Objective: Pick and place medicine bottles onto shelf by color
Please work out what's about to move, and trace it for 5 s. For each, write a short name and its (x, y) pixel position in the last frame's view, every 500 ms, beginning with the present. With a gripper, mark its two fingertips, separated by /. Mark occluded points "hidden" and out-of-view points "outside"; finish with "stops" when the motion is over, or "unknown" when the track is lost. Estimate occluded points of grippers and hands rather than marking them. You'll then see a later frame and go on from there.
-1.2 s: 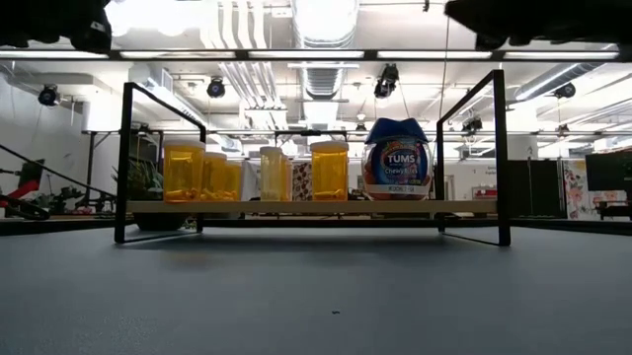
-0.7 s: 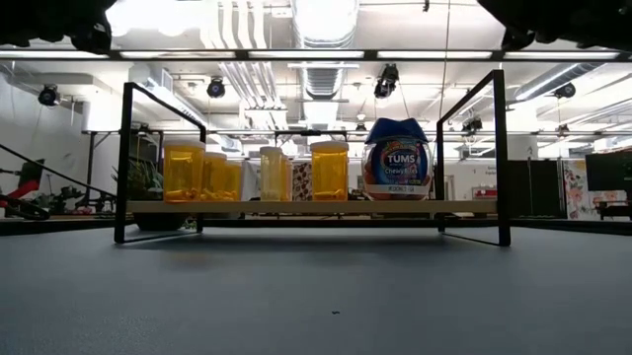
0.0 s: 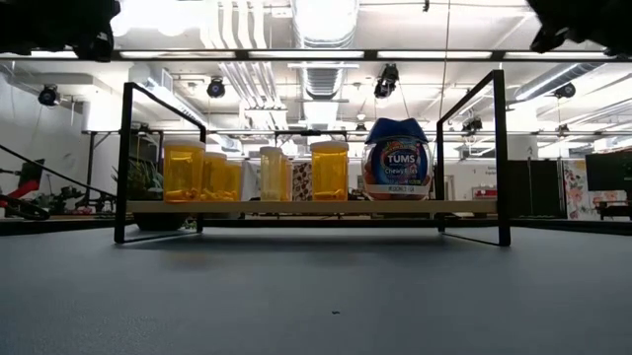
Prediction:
robot's left gripper: (122, 12)/(122, 12) (124, 27)/(124, 27) (126, 36)/(126, 36) (128, 49)/(128, 49) (134, 56)/(134, 56) (137, 67)/(137, 67) stops
robot's right gripper: outside (514, 2)/(514, 2) (512, 12)/(512, 12) (508, 26)/(508, 26) (504, 53)/(504, 53) (503, 80)/(503, 80) stops

